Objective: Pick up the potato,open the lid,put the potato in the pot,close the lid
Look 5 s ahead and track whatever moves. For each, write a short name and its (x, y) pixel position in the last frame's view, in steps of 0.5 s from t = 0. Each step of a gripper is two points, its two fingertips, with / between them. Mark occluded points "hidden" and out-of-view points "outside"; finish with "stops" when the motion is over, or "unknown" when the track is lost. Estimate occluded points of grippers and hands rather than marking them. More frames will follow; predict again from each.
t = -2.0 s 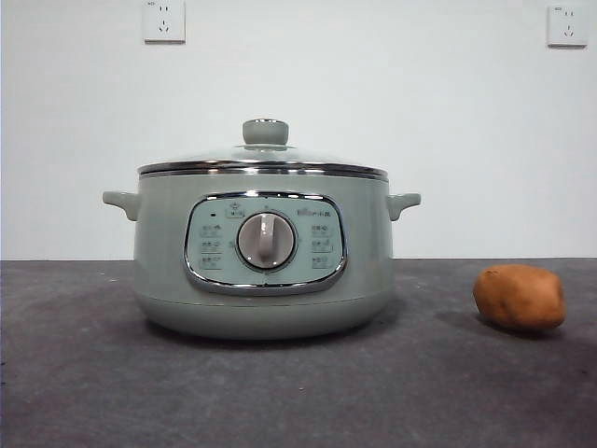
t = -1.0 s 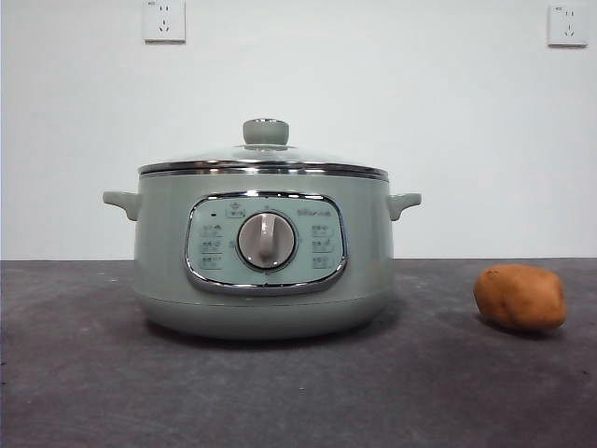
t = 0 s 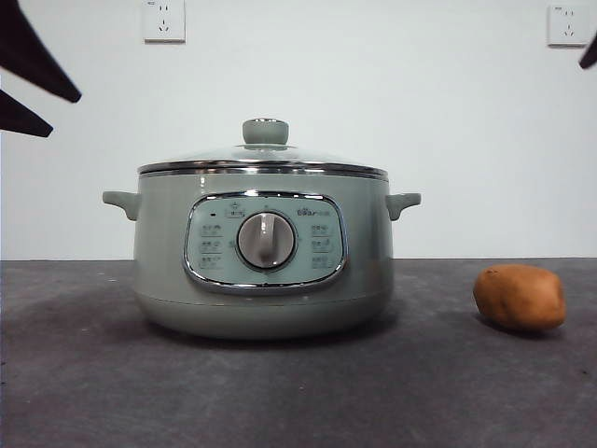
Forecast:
orange-brown potato: (520, 297) (520, 297) (520, 297) (522, 291) (545, 244) (579, 177) hidden hidden hidden (405, 88) (264, 160)
glass pot lid with green knob: (263, 157) (263, 157) (263, 157) (263, 157) (263, 157) (263, 157) (263, 157) (263, 157) (239, 139) (148, 98) (81, 101)
left gripper: (49, 133)/(78, 98) (43, 143)/(96, 81) (38, 150)/(101, 76) (32, 151)/(96, 76) (63, 111)/(125, 40) (145, 105)/(210, 56) (215, 134)/(284, 113) (244, 144)/(297, 138) (223, 122)/(265, 121) (139, 73)/(178, 78) (73, 80)/(111, 83)
right gripper: (582, 66)/(595, 93) (545, 121)/(595, 148) (509, 231)/(591, 249) (484, 291)/(570, 300) (529, 249)/(580, 245) (570, 181)/(595, 175) outside outside outside (379, 81)/(447, 97) (235, 158)/(298, 168)

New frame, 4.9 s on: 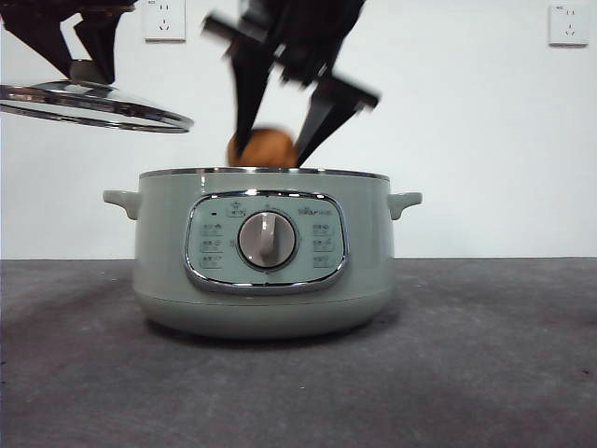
glass pot lid with green knob: (81, 101) (81, 103) (118, 103) (207, 106) (254, 134) (274, 151) (274, 154) (267, 156) stops
left gripper: (74, 79)/(111, 83) (71, 81)/(110, 84) (106, 78)/(147, 81) (194, 76)/(236, 78) (239, 108)/(283, 108) (255, 135)/(296, 132) (255, 141)/(295, 137) (247, 144)/(293, 141) (218, 97)/(275, 84) outside outside
right gripper: (238, 157)/(296, 167) (227, 161)/(305, 169) (220, 163)/(312, 171) outside outside outside outside outside outside outside outside

